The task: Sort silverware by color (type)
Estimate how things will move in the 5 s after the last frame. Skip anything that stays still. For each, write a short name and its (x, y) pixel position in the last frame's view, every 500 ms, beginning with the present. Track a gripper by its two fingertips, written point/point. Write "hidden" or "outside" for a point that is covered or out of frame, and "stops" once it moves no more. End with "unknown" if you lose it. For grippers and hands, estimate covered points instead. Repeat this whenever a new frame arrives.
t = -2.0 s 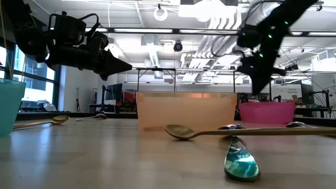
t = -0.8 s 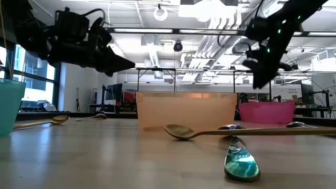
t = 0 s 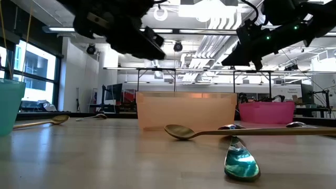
long gold spoon: (245, 132) (245, 132) (245, 132) (245, 132) (245, 132) (210, 109) (167, 81) hidden hidden hidden hidden
robot's left gripper: (163, 57)/(160, 56) (196, 87)/(187, 87) (210, 105)/(200, 106) (212, 132)/(203, 137) (206, 135)/(202, 137) (197, 118)/(197, 118) (179, 66)/(179, 66) (170, 98)/(170, 98) (167, 100)/(167, 100) (168, 97)/(169, 97) (169, 78)/(171, 78)

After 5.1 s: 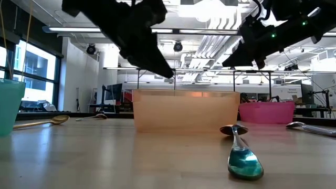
silver spoon: hidden hidden hidden hidden hidden hidden (327, 88) (249, 70) (145, 22) (119, 13) (109, 22)
robot's left gripper: (170, 75)/(171, 75) (141, 45)/(141, 44) (126, 47)/(126, 46) (126, 47)/(125, 47) (125, 48)/(125, 47) (125, 48)/(125, 48) (125, 48)/(125, 47) (120, 37)/(119, 36) (115, 9)/outside outside outside
robot's right gripper: (222, 64)/(222, 64) (221, 60)/(221, 60) (291, 82)/(283, 83) outside outside outside outside (219, 38)/(219, 38) outside outside outside

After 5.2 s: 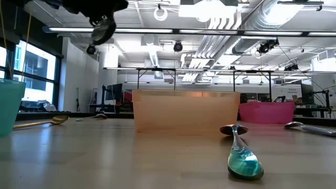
silver spoon: (104, 25) (65, 41) (27, 58) (3, 67) hidden hidden hidden hidden hidden hidden hidden
robot's left gripper: outside (13, 24)/(11, 20) outside outside outside outside (129, 19)/(129, 19) (143, 46)/(143, 46) (143, 68)/(143, 68) (143, 70)/(143, 70) (133, 68)/(133, 68)
robot's right gripper: outside (171, 38)/(171, 37) (170, 37)/(170, 37) (167, 34)/(167, 34) (170, 30)/(170, 30) (192, 61)/(192, 61) (216, 67)/(216, 67) (200, 88)/(201, 89) (181, 110)/(189, 113) (189, 124)/(191, 124) (168, 106)/(168, 106)

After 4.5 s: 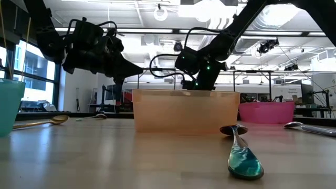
robot's left gripper: (143, 70)/(143, 70) (133, 68)/(133, 68) (134, 70)/(133, 67) (134, 70)/(133, 67) (131, 74)/(130, 71) (130, 75)/(129, 72) (119, 104)/(119, 102) (121, 113)/(124, 108) (124, 123)/(126, 118) (118, 126)/(121, 121) (120, 124)/(120, 123)
robot's right gripper: (189, 124)/(191, 124) (168, 106)/(168, 106) (164, 100)/(164, 100) (155, 97)/(161, 100) (151, 121)/(155, 121) (152, 121)/(152, 121) (145, 119)/(145, 119) (138, 117)/(138, 117) (135, 115)/(135, 115) stops

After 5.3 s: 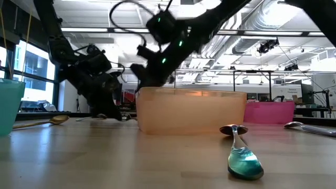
long gold spoon: (42, 122) (42, 122) (42, 122) (42, 122) (42, 122) (42, 122) (42, 122) (42, 122) (41, 122) (46, 118) (73, 94)
silver spoon: (125, 118) (109, 79) (92, 38) (51, 52) (10, 66) hidden hidden hidden hidden hidden hidden
robot's left gripper: (120, 117)/(120, 117) (112, 78)/(112, 78) (74, 33)/(74, 33) outside outside outside (60, 79)/(60, 78) (60, 108)/(63, 105) (44, 122)/(46, 121) (52, 123)/(51, 123) (90, 94)/(90, 94)
robot's right gripper: (137, 94)/(137, 94) (159, 78)/(159, 78) (179, 77)/(179, 77) (179, 74)/(179, 74) (178, 74)/(178, 74) (179, 73)/(179, 73) (182, 64)/(182, 64) (183, 66)/(183, 66) (183, 67)/(183, 67) (184, 69)/(184, 69) (205, 54)/(205, 54)

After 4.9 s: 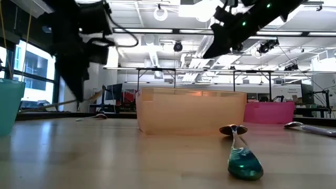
long gold spoon: (63, 103) (111, 60) (162, 54) (186, 83) hidden hidden hidden hidden hidden hidden hidden
robot's left gripper: (81, 101)/(81, 101) (128, 55)/(128, 55) (181, 43)/(181, 43) (197, 79)/(197, 79) (195, 76)/(196, 72) (169, 38)/(169, 38) (134, 47)/(134, 47) (135, 57)/(135, 56) (135, 57)/(135, 57) (135, 57)/(135, 57) (134, 60)/(134, 60)
robot's right gripper: (203, 58)/(203, 58) (210, 58)/(210, 58) (213, 63)/(213, 63) (214, 63)/(214, 63) (216, 65)/(216, 65) (212, 60)/(212, 60) (200, 64)/(200, 64) (168, 90)/(168, 90) (159, 97)/(159, 97) (208, 101)/(207, 101) (253, 145)/(232, 140)

